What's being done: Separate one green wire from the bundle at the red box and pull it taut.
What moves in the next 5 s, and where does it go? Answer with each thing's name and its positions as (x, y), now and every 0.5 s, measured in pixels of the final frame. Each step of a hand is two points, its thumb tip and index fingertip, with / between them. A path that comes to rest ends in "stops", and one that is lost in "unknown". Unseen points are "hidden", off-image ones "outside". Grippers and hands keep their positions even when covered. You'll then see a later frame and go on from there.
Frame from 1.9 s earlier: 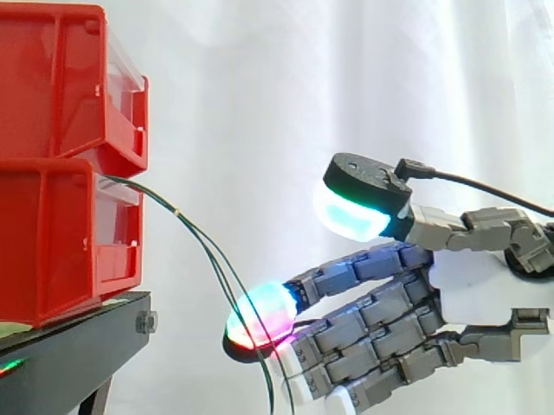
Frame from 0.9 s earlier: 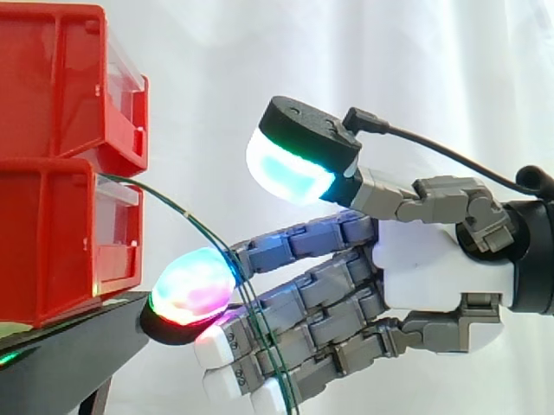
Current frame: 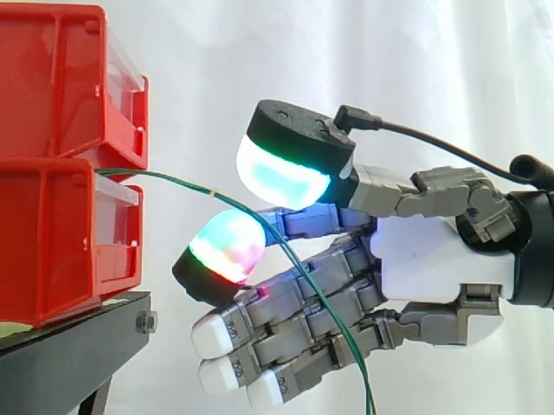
green wire with yellow marker: (277, 238) (246, 255) (255, 246) (275, 227) (284, 217) (282, 218) (288, 212) (290, 219) (254, 238) (220, 257) (227, 260)
plain green wire: (275, 238) (244, 255) (253, 246) (273, 228) (281, 218) (278, 218) (284, 212) (294, 215) (254, 237) (214, 258) (222, 261)
plain green wire: (274, 239) (242, 256) (251, 246) (272, 229) (282, 218) (280, 218) (286, 213) (292, 215) (254, 237) (216, 258) (222, 262)
five-fingered robot hand: (255, 182)/(223, 239) (230, 206)/(206, 268) (216, 177)/(195, 239) (211, 162)/(197, 212) (208, 155)/(200, 195) (213, 164)/(203, 195) (213, 154)/(215, 191) (216, 153)/(220, 192) (216, 150)/(221, 195) (219, 153)/(219, 208) (234, 190)/(209, 262)

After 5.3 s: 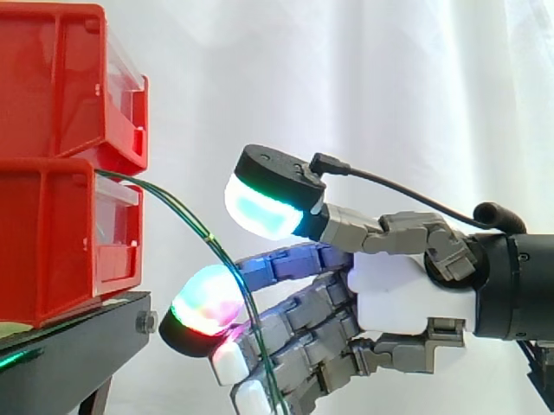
green wire with yellow marker: (231, 262) (239, 262) (246, 261) (259, 256) (277, 242) (302, 221) (332, 188) (334, 179) stops
plain green wire: (228, 263) (234, 262) (241, 262) (253, 256) (273, 242) (298, 221) (326, 188) (329, 180) stops
plain green wire: (226, 264) (234, 263) (243, 262) (255, 256) (275, 242) (300, 222) (329, 188) (332, 180) stops
five-fingered robot hand: (243, 213)/(203, 294) (230, 191)/(190, 281) (217, 169)/(177, 267) (212, 155)/(178, 253) (220, 152)/(200, 237) (231, 145)/(226, 214) (249, 131)/(255, 176) (260, 125)/(264, 169) (262, 124)/(264, 169) stops

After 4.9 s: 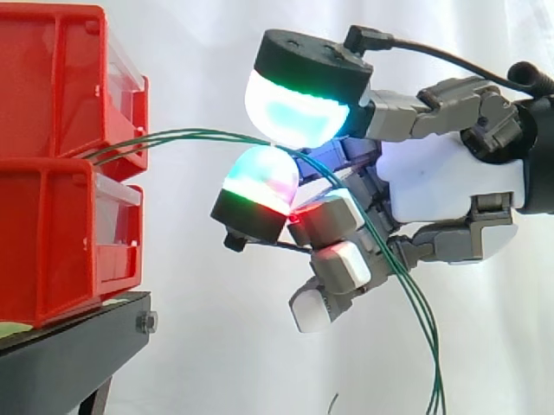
green wire with yellow marker: (333, 179) (342, 182) (336, 181) (339, 183) (339, 183) (329, 191) (327, 195) (325, 205) (323, 215) (316, 227) (291, 250)
plain green wire: (332, 181) (338, 182) (331, 182) (335, 184) (336, 185) (325, 191) (321, 194) (319, 203) (316, 213) (309, 225) (280, 246)
plain green wire: (330, 181) (339, 182) (334, 182) (338, 184) (338, 185) (327, 192) (324, 194) (321, 204) (318, 214) (313, 226) (287, 249)
five-fingered robot hand: (267, 122)/(264, 169) (256, 125)/(265, 169) (260, 129)/(266, 171) (267, 135)/(266, 172) (256, 111)/(267, 174) (261, 145)/(269, 186) (263, 137)/(266, 189) (267, 130)/(265, 198) (269, 126)/(263, 208) (265, 137)/(257, 220) (237, 176)/(230, 251)

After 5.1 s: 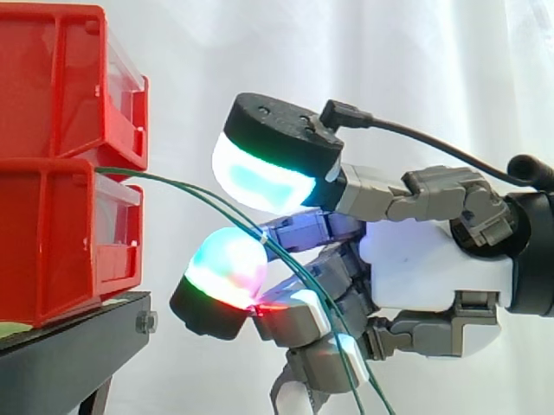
green wire with yellow marker: (286, 254) (298, 226) (327, 212) (347, 201) (351, 192) (354, 183) (360, 182) (363, 185) (358, 186) (348, 197) (340, 208)
plain green wire: (274, 251) (292, 224) (312, 208) (325, 197) (327, 188) (330, 180) (335, 183) (337, 188) (332, 190) (323, 201) (319, 210)
plain green wire: (282, 253) (295, 225) (314, 208) (326, 197) (329, 188) (331, 180) (338, 183) (339, 188) (334, 188) (324, 197) (318, 207)
five-fingered robot hand: (231, 183)/(225, 258) (229, 175)/(230, 223) (252, 167)/(255, 209) (267, 160)/(273, 200) (265, 150)/(274, 191) (262, 140)/(275, 182) (266, 141)/(275, 179) (263, 128)/(276, 179) (260, 125)/(277, 181) (266, 157)/(282, 200) (270, 171)/(285, 216)

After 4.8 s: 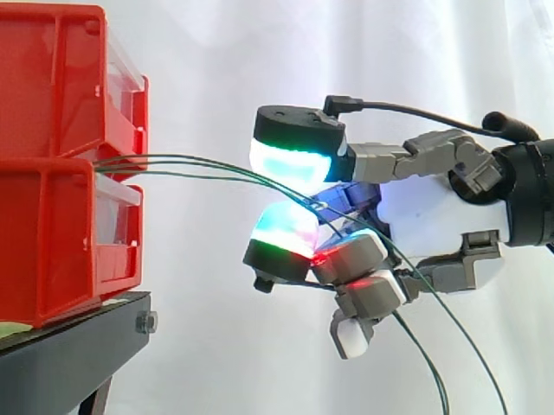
green wire with yellow marker: (341, 214) (338, 199) (348, 193) (359, 187) (365, 178) (353, 156) (340, 135) (379, 138) (369, 141) (381, 156) (374, 154)
plain green wire: (319, 215) (319, 201) (325, 196) (332, 191) (341, 183) (358, 166) (376, 150) (374, 145) (374, 152) (368, 160) (357, 158)
plain green wire: (316, 213) (322, 198) (329, 194) (335, 189) (344, 182) (361, 166) (378, 149) (378, 145) (378, 153) (371, 160) (361, 159)
five-fingered robot hand: (270, 172)/(287, 221) (270, 169)/(283, 207) (269, 160)/(284, 198) (268, 151)/(284, 189) (270, 139)/(286, 178) (280, 119)/(295, 159) (290, 99)/(303, 140) (296, 96)/(305, 138) (302, 101)/(301, 142) (299, 99)/(300, 152) (288, 89)/(287, 144)

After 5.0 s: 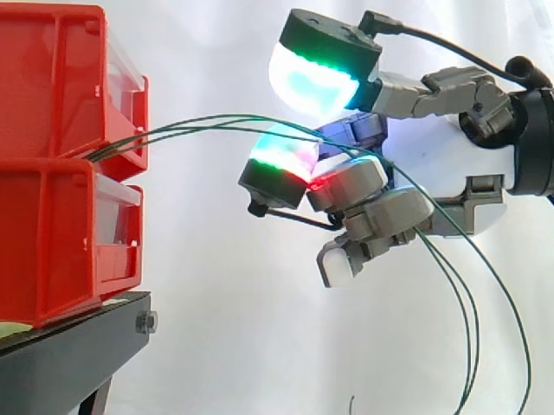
green wire with yellow marker: (374, 154) (398, 148) (398, 145) (391, 142) (392, 144) (390, 149) (382, 157) (290, 233) (286, 252) (242, 273) (243, 275)
plain green wire: (357, 158) (359, 163) (359, 163) (359, 162) (359, 162) (358, 162) (357, 162) (343, 155) (348, 168) (324, 210) (326, 213)
plain green wire: (361, 159) (362, 163) (362, 164) (362, 163) (362, 163) (361, 162) (360, 162) (345, 156) (351, 168) (323, 201) (325, 202)
five-fingered robot hand: (288, 89)/(287, 144) (287, 90)/(285, 153) (294, 104)/(285, 154) (286, 109)/(284, 151) (285, 97)/(284, 150) (284, 97)/(285, 151) (281, 110)/(287, 153) (281, 99)/(279, 136) (286, 113)/(285, 149) (305, 182)/(304, 218) (306, 183)/(305, 219)

